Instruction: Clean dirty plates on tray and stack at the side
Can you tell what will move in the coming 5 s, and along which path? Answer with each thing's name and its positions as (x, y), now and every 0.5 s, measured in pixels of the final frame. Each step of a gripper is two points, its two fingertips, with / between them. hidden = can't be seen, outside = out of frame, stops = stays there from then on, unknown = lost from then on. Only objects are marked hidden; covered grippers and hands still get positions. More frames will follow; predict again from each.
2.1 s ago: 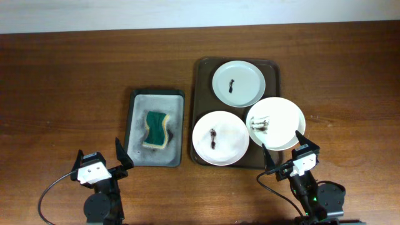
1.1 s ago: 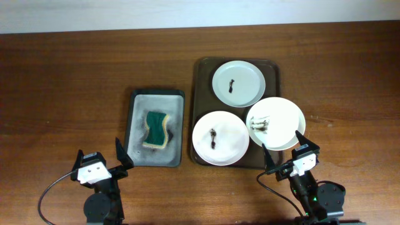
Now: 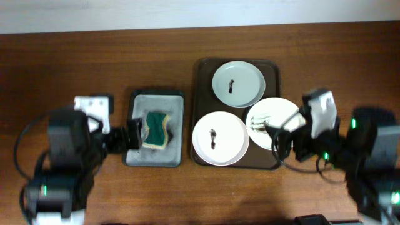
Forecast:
green and yellow sponge: (156, 130) (156, 131) (158, 133) (159, 134) (161, 133) (161, 135) (160, 134) (174, 126) (211, 130) (204, 133) (215, 132)
robot's left gripper: (104, 121)/(141, 121) (140, 127)/(158, 126) (159, 133)/(159, 133) (149, 126)/(165, 124) (153, 125)/(162, 124) (160, 131)/(164, 130) (158, 121)/(158, 121) (168, 118)/(168, 118) (218, 131)/(218, 131) (210, 135)/(210, 135) (217, 125)/(217, 125)
robot's right gripper: (267, 128)/(298, 112) (255, 123)/(280, 118) (258, 133)/(280, 131) (258, 132)/(280, 131) (258, 132)/(280, 130) (261, 142)/(284, 143) (247, 148)/(259, 149) (244, 143)/(245, 143) stops

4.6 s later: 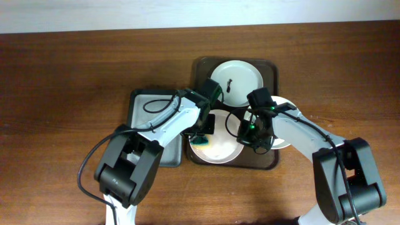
green and yellow sponge: (202, 134) (220, 131) (218, 136) (180, 128) (149, 122) (150, 131) (150, 137) stops
pale pink plate: (217, 136) (221, 133) (219, 135) (222, 135) (229, 130) (226, 121) (224, 114) (223, 112) (235, 107) (274, 94) (329, 109)
robot's left gripper: (199, 132)/(199, 132) (226, 128)/(226, 128) (213, 135)/(213, 135) (189, 126)/(189, 126) (145, 119)/(145, 119) (143, 132)/(153, 131) (138, 133)/(166, 129) stops
robot's right gripper: (243, 143)/(243, 143) (246, 144)/(246, 144) (243, 144)/(243, 144) (244, 145)/(244, 145) (263, 125)/(263, 125) (254, 118)/(254, 118) (253, 111)/(253, 111) (253, 112)/(253, 112) (267, 107)/(267, 107) (284, 104)/(284, 104) (381, 139)/(381, 139)

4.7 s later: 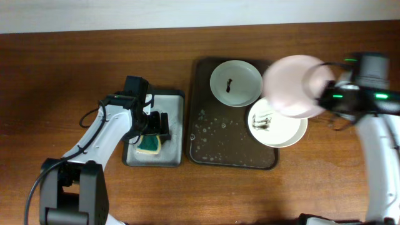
green and yellow sponge: (150, 137) (150, 137) (150, 137) (150, 137) (150, 137) (150, 137) (150, 137) (165, 128) (198, 118) (229, 137) (211, 137)
pale pink plate: (298, 86) (349, 124) (342, 119) stops
cream white plate: (277, 121) (277, 121) (277, 121) (276, 121) (261, 128) (243, 135) (236, 137) (236, 137) (236, 137) (235, 139) (230, 139)
robot's left gripper: (138, 133)/(166, 129) (138, 133)/(166, 129) (138, 133)/(166, 129) (138, 133)/(166, 129) (138, 133)/(166, 129) (138, 133)/(166, 129) (144, 136)/(158, 134) (151, 136)/(151, 136) (197, 117)/(198, 117) (235, 138)/(235, 138) (210, 137)/(210, 137)
robot's right gripper: (332, 101)/(332, 101) (366, 145)/(367, 146) (313, 106)/(323, 111) (302, 122)/(309, 124) (297, 128)/(297, 128) (258, 141)/(268, 144) (264, 125)/(276, 124) (265, 127)/(276, 127) (257, 144)/(264, 144) (260, 143)/(260, 143) (257, 143)/(257, 143)

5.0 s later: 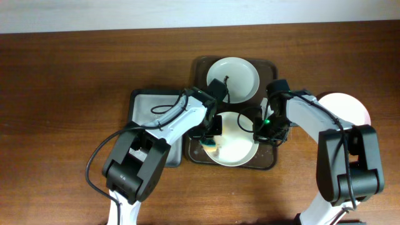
green and yellow sponge: (211, 137) (209, 136) (207, 134) (205, 132) (157, 112) (162, 126) (164, 127) (166, 129) stops
cream white plate: (230, 139) (228, 136) (226, 133) (224, 131) (234, 124) (244, 129) (242, 119) (239, 109) (238, 108) (242, 109) (262, 103)
robot's left gripper: (210, 137)/(210, 137) (227, 131)/(227, 131) (221, 142)/(222, 142) (201, 130)/(201, 130) (160, 110)/(161, 110) (161, 124)/(166, 124) (156, 122)/(164, 123) (140, 109)/(171, 112) stops
robot's right gripper: (257, 143)/(257, 143) (257, 141)/(257, 141) (254, 139)/(255, 139) (250, 138)/(251, 138) (262, 128)/(262, 128) (270, 125)/(270, 125) (268, 118)/(268, 117) (268, 106)/(268, 106) (261, 111)/(261, 111) (265, 110)/(265, 110) (271, 103)/(271, 103)

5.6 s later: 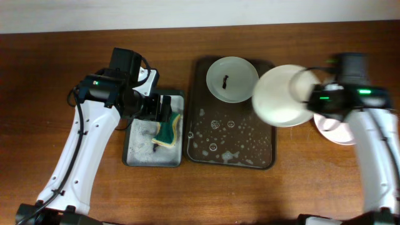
green and yellow sponge: (167, 129) (167, 129) (167, 129) (167, 129) (167, 129) (167, 130) (167, 132) (169, 132) (169, 133) (167, 138) (167, 139)
cream white plate: (287, 96) (322, 109) (342, 117) stops
pale blue-grey plate: (233, 79) (233, 79) (233, 81) (238, 91) (239, 120) (237, 135) stops
robot's left gripper: (140, 109)/(171, 112) (140, 109)/(171, 112) (140, 109)/(171, 112) (140, 109)/(171, 112) (140, 109)/(171, 112) (145, 115)/(174, 117) (170, 137)/(171, 137) (161, 119)/(173, 119) (149, 122)/(176, 120) (167, 135)/(173, 136) (164, 136)/(173, 136)
robot's right gripper: (317, 105)/(317, 105) (362, 131)/(368, 141) (263, 85)/(282, 85) (254, 88)/(254, 88) (267, 131)/(267, 131) (268, 115)/(284, 115) (269, 127)/(285, 127) (269, 127)/(285, 127) stops

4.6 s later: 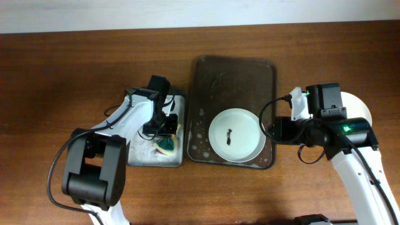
green and yellow sponge: (167, 139) (167, 139) (168, 141) (168, 141) (167, 142) (198, 140) (228, 137) (231, 130) (210, 126) (169, 112) (152, 131)
pale blue-grey plate: (237, 135) (237, 135) (237, 135) (237, 135) (237, 135) (237, 134) (236, 133) (235, 129) (232, 129) (249, 124) (254, 122)
robot's left gripper: (169, 135)/(169, 135) (162, 135)/(174, 135) (170, 137)/(172, 137) (164, 133)/(177, 134) (169, 139)/(169, 139) (197, 108)/(197, 108) (240, 135)/(240, 135) (221, 123)/(221, 123) (217, 126)/(217, 126) (162, 98)/(162, 98) (151, 124)/(151, 124)
robot's right gripper: (269, 130)/(284, 131) (269, 130)/(284, 130) (269, 130)/(284, 130) (269, 130)/(284, 130) (273, 129)/(286, 130) (263, 135)/(264, 136) (262, 135)/(262, 135) (259, 136)/(259, 136) (260, 136)/(260, 136) (279, 123)/(279, 123) (282, 117)/(283, 117)

